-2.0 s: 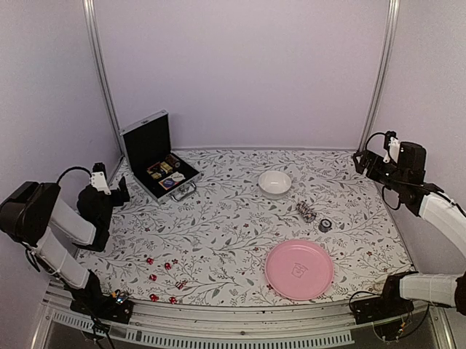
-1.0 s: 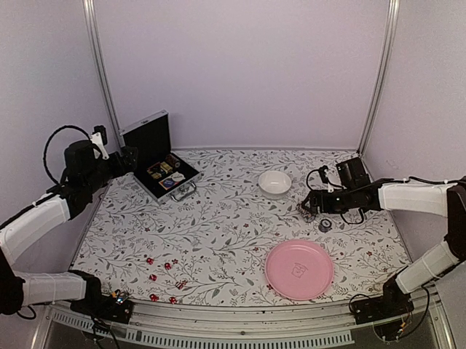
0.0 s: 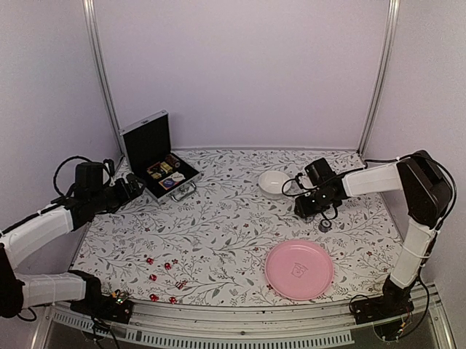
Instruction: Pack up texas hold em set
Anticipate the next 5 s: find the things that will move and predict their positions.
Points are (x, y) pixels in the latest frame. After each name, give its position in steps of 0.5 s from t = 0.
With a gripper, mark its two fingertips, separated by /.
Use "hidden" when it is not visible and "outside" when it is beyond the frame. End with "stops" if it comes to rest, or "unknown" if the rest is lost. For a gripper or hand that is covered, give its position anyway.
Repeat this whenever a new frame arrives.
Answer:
open aluminum poker case: (158, 160) (158, 160) (158, 160) (158, 160) (158, 160) (158, 160) (158, 160) (161, 164) (178, 172) (194, 179) (209, 186)
long roll of poker chips: (304, 211) (304, 201) (304, 191) (304, 195) (303, 196) (301, 197) stops
robot's left gripper: (127, 197)/(146, 183) (127, 196)/(145, 181) (132, 203)/(147, 187) (144, 197)/(156, 186) (144, 195)/(155, 187) (142, 196)/(152, 190) (146, 193)/(151, 190) (145, 196)/(148, 194) (151, 201)/(154, 199) (167, 206)/(171, 205) (187, 216)/(190, 216)
robot's right gripper: (295, 212)/(306, 209) (293, 210)/(303, 208) (298, 192)/(308, 190) (299, 196)/(308, 194) (298, 196)/(307, 195) (296, 198)/(305, 197) (295, 200)/(304, 199) (294, 200)/(303, 199) (296, 195)/(305, 195) (298, 197)/(307, 197) (293, 200)/(302, 200)

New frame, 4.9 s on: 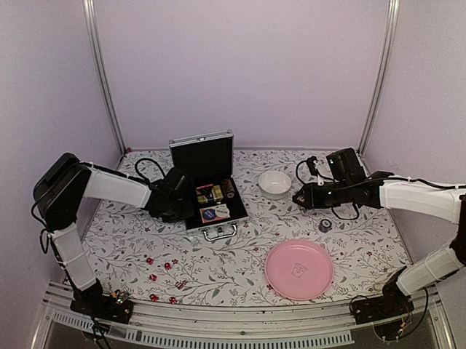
open aluminum poker case: (208, 185) (221, 191) stops
long roll of poker chips: (299, 198) (291, 204) (278, 207) (265, 207) (253, 207) (249, 208) stops
robot's left gripper: (185, 215)/(188, 214) (198, 226)/(205, 224) (185, 224)/(208, 219) (146, 178)/(173, 169) (105, 169)/(131, 161) (101, 167)/(127, 163) (98, 169)/(125, 165) (97, 170)/(124, 165) (94, 170)/(121, 166) stops
robot's right gripper: (293, 199)/(303, 200) (286, 205)/(296, 204) (272, 209)/(282, 208) (259, 209)/(269, 208) (246, 207)/(257, 206) (243, 207)/(254, 206) (242, 205)/(253, 204) (238, 205)/(254, 203) (245, 186)/(264, 184) (255, 211)/(274, 209) (254, 218)/(272, 216)

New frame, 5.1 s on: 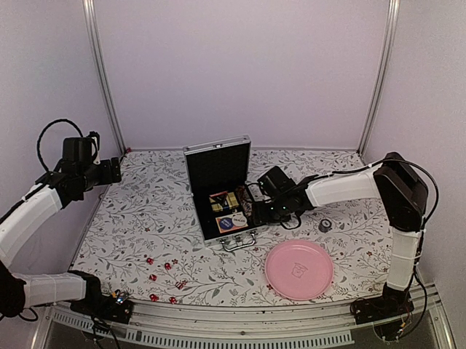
short stack of dark poker chips: (325, 225) (325, 225) (325, 225) (325, 225) (325, 225) (324, 225) (323, 223) (308, 216) (278, 217) (249, 225) (242, 228)
robot's left gripper: (91, 171)/(119, 167) (90, 172)/(118, 168) (88, 172)/(116, 169) (87, 171)/(115, 167) (87, 171)/(115, 167) (87, 171)/(115, 167) (86, 170)/(114, 166) (107, 166)/(131, 162) (198, 203)/(216, 196) (235, 218)/(249, 209) (242, 224)/(252, 217)
robot's right gripper: (253, 218)/(271, 216) (255, 218)/(275, 215) (294, 211)/(317, 211) (320, 219)/(341, 223) (317, 221)/(335, 224) (316, 223)/(331, 225) (319, 222)/(329, 223) (305, 211)/(316, 211) (274, 219)/(282, 214) (244, 229)/(252, 220) (241, 231)/(248, 222)

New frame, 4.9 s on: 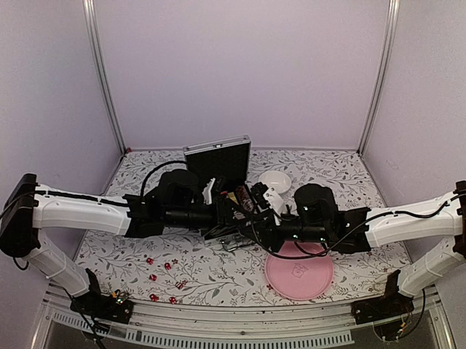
short stack of dark poker chips: (242, 228) (242, 228) (241, 228) (240, 228) (235, 217) (235, 209) (236, 210) (236, 210) (236, 210) (247, 209) (257, 222)
robot's left gripper: (242, 224)/(252, 217) (241, 226)/(250, 220) (243, 227)/(249, 224) (239, 228)/(245, 225) (228, 204)/(232, 203) (234, 202)/(236, 204) (235, 201)/(236, 204) (235, 200)/(236, 202) (235, 198)/(236, 200) (181, 168)/(198, 169) (121, 152)/(148, 152)
robot's right gripper: (241, 232)/(248, 222) (240, 231)/(248, 222) (240, 233)/(248, 224) (237, 234)/(253, 215) (258, 207)/(269, 192) (234, 210)/(233, 201) (235, 214)/(233, 206) (238, 211)/(236, 206) (238, 209)/(237, 206) (248, 208)/(252, 205) (254, 223)/(258, 218)

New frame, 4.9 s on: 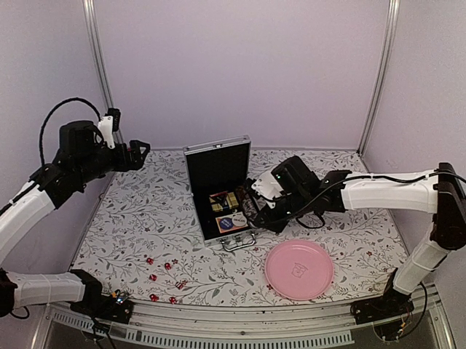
robot's left gripper: (124, 148)/(150, 147) (111, 159)/(139, 162) (113, 161)/(141, 164) (114, 161)/(142, 165) (115, 162)/(143, 165) (114, 162)/(142, 166) (114, 165)/(142, 168) (118, 151)/(145, 147) (109, 155)/(136, 154) (102, 151)/(130, 150) (104, 151)/(131, 151)
robot's right gripper: (255, 224)/(259, 218) (256, 223)/(259, 217) (255, 217)/(256, 210) (255, 221)/(256, 214) (253, 219)/(255, 206) (252, 216)/(256, 200) (275, 185)/(292, 169) (234, 212)/(249, 202) (182, 271)/(195, 261) (173, 287)/(184, 278) (174, 290)/(182, 283)

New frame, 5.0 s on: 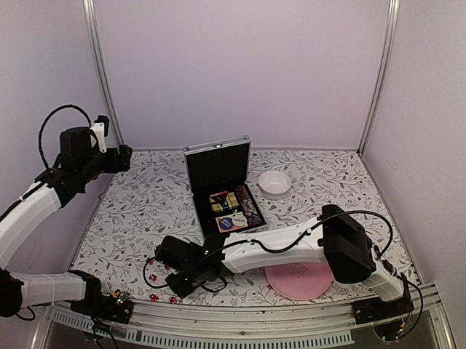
open aluminum poker case: (224, 193) (224, 193) (224, 193) (224, 193) (224, 193) (226, 192) (231, 191) stops
long roll of poker chips: (249, 209) (249, 209) (249, 209) (249, 209) (249, 209) (252, 207) (258, 202) (260, 200) (260, 200) hidden hidden
short stack of dark poker chips: (254, 220) (254, 220) hidden (254, 220) (254, 220) (258, 217) (266, 211) (269, 208) (269, 208) hidden (269, 208)
robot's left gripper: (104, 151)/(131, 151) (104, 152)/(132, 151) (126, 164)/(152, 163) (169, 219)/(191, 213) (191, 238)/(214, 231) (205, 240)/(229, 234) (221, 242)/(246, 237) (228, 242)/(253, 239) (195, 207)/(222, 205) (130, 142)/(155, 137) (97, 154)/(124, 152)
robot's right gripper: (173, 290)/(182, 283) (178, 286)/(181, 283) (187, 264)/(191, 261) (264, 221)/(268, 220) (267, 216)/(270, 216) (268, 215)/(271, 215) (268, 215)/(271, 215) (269, 213)/(273, 213) (269, 200)/(273, 199) (243, 205)/(247, 204) (233, 208)/(236, 207)

